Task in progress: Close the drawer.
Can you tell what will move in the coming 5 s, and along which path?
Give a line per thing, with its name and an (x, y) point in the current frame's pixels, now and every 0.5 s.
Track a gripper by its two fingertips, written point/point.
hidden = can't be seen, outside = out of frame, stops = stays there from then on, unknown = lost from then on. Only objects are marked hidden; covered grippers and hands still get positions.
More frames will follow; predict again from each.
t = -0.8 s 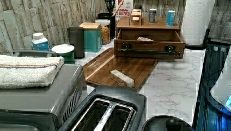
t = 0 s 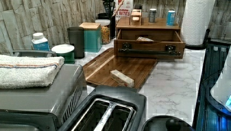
wooden drawer with black handle: (149, 45) (149, 45) (149, 45) (149, 45) (149, 45) (149, 44) (149, 43) (148, 43) (148, 40) (148, 37) (148, 37)
black robot gripper: (111, 25)/(109, 24) (112, 34)/(110, 33) (113, 43)/(111, 43) (122, 58)/(121, 57) (141, 65)/(139, 65) (148, 63)/(146, 62) (149, 60)/(146, 60) (149, 58)/(147, 58) (148, 53)/(146, 53) (146, 49)/(144, 48) (145, 48)/(143, 48)

